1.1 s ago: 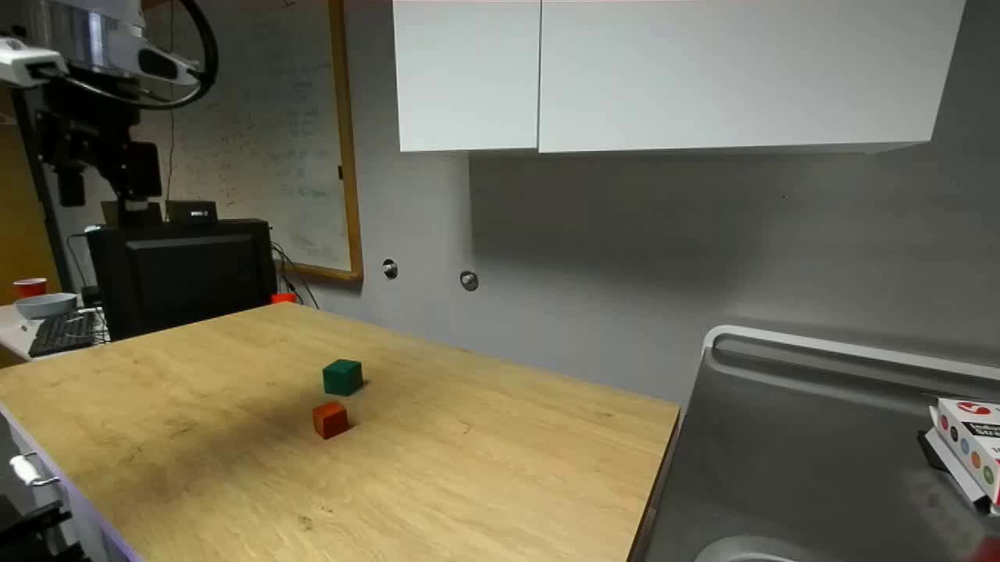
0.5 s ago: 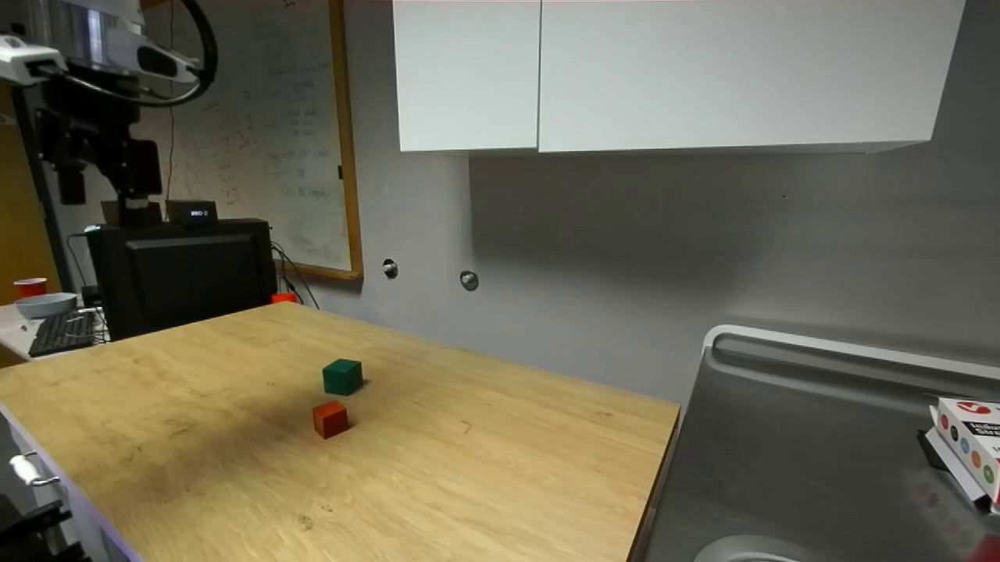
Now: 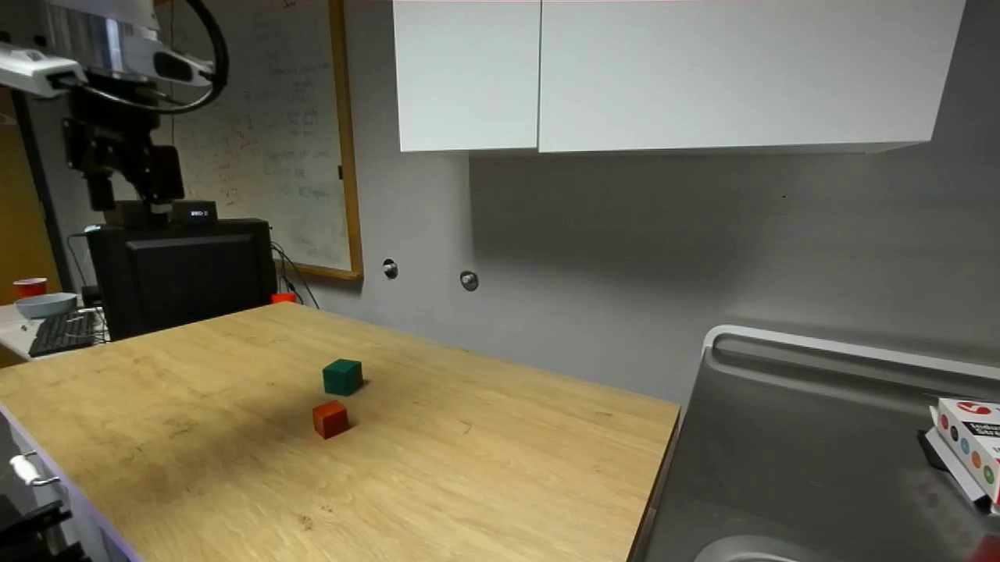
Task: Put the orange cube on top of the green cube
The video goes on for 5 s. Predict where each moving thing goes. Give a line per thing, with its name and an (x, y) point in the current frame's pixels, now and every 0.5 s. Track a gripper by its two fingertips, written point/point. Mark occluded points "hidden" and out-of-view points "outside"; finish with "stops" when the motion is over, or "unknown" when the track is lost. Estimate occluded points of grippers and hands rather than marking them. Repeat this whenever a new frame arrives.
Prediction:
orange cube: (330, 418) (330, 418) (330, 418) (330, 418) (330, 419) (330, 420) (332, 423) (335, 423) (338, 420) (340, 405) (331, 369)
gripper: (156, 232)/(106, 212) (261, 267)/(222, 250) (336, 329)/(303, 311) (351, 388)/(323, 364) (344, 421)/(319, 394) (335, 441)/(310, 415) (349, 427)/(321, 405) (348, 436)/(328, 421) (352, 439)/(338, 429) (363, 416)/(350, 407) (351, 373)/(337, 367)

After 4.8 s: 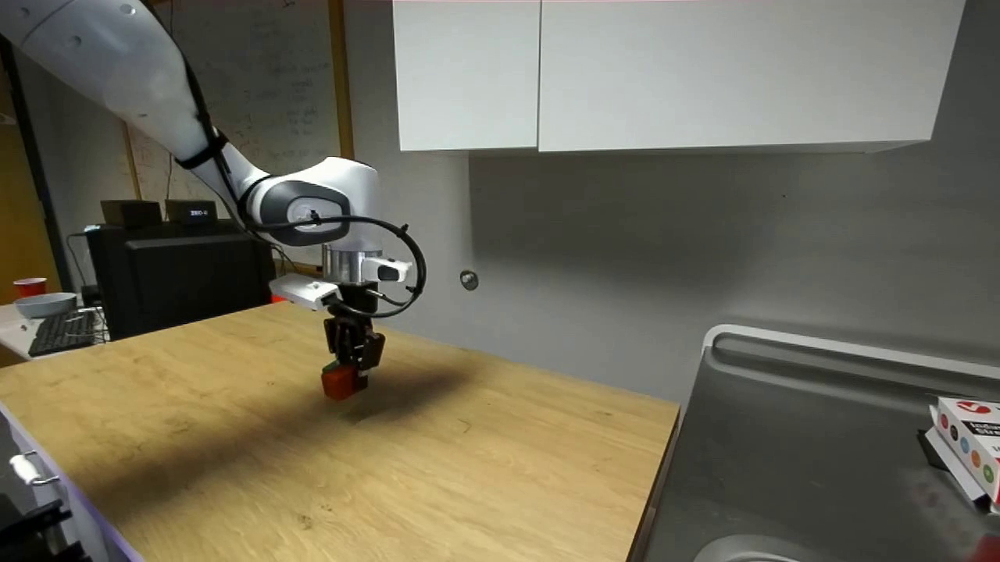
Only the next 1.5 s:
orange cube: (339, 381) (320, 352) (329, 349) (336, 352)
gripper: (360, 390)/(346, 383) (338, 356)/(323, 351) (344, 351)/(330, 347) (352, 358)/(338, 354)

